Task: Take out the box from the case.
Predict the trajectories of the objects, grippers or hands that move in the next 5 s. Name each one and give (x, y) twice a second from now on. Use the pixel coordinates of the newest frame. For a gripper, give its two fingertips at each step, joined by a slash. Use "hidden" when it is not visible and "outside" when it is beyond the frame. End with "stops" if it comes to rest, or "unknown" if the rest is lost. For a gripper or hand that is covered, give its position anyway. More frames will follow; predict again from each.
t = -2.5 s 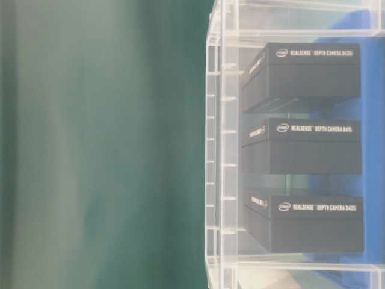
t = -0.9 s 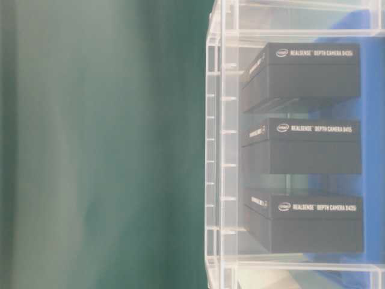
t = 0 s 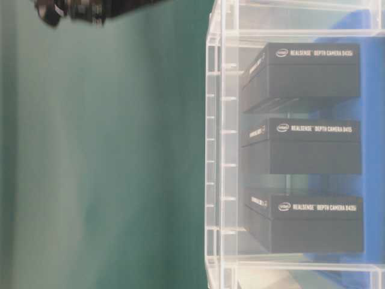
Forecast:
right gripper: (179, 0)/(177, 0) (189, 46)/(183, 100) (202, 110)/(195, 165) (202, 121)/(193, 175) (203, 123)/(194, 177) (204, 123)/(195, 178) (206, 123)/(197, 178) (218, 124)/(210, 179) (235, 124)/(229, 179) (254, 123)/(250, 179) (272, 123)/(269, 179)

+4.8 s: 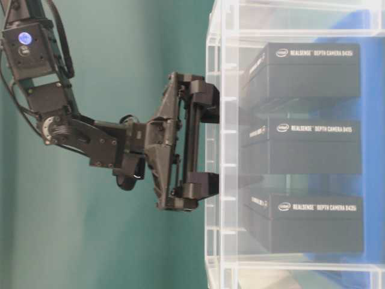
black RealSense D415 box: (304, 147) (304, 147) (302, 143) (300, 138) (286, 133) (219, 125) (160, 118) (125, 114) (125, 113) (126, 113) (119, 109)
right gripper: (266, 122)/(263, 178) (280, 124)/(277, 179) (279, 120)/(278, 174) (279, 116)/(278, 169) (267, 111)/(267, 163) (204, 105)/(201, 155) (146, 98)/(143, 149) (112, 93)/(108, 145) (112, 93)/(108, 144) (112, 93)/(108, 144) (106, 87)/(101, 144)

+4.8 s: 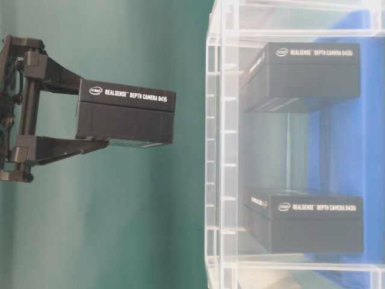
black RealSense D415 box: (126, 113) (108, 102) (90, 90) (72, 78) (165, 78) (259, 78) (332, 97) (384, 118) (384, 120) (384, 122) (384, 123)
right gripper: (112, 93)/(108, 144) (95, 78)/(89, 144) (78, 63)/(70, 143) (60, 48)/(50, 143) (136, 51)/(127, 145) (212, 54)/(205, 147) (306, 66)/(302, 156) (384, 77)/(384, 165) (384, 71)/(384, 166) (384, 64)/(384, 167) (344, 60)/(340, 167)

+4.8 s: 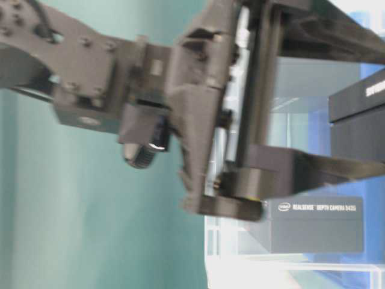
right gripper: (384, 60)/(384, 168) (280, 61)/(272, 164) (205, 39)/(191, 137) (189, 1)/(175, 98) outside outside outside outside outside outside outside

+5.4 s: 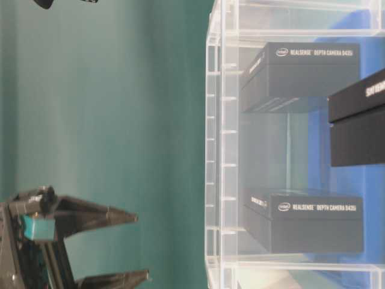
left gripper: (137, 218)/(148, 275) (138, 188)/(149, 245) (139, 187)/(150, 245) (141, 189)/(151, 247) (141, 189)/(152, 247) (141, 189)/(152, 247) (141, 189)/(152, 247) (147, 188)/(157, 246) (174, 194)/(180, 253) (210, 187)/(216, 245) (233, 187)/(239, 245)

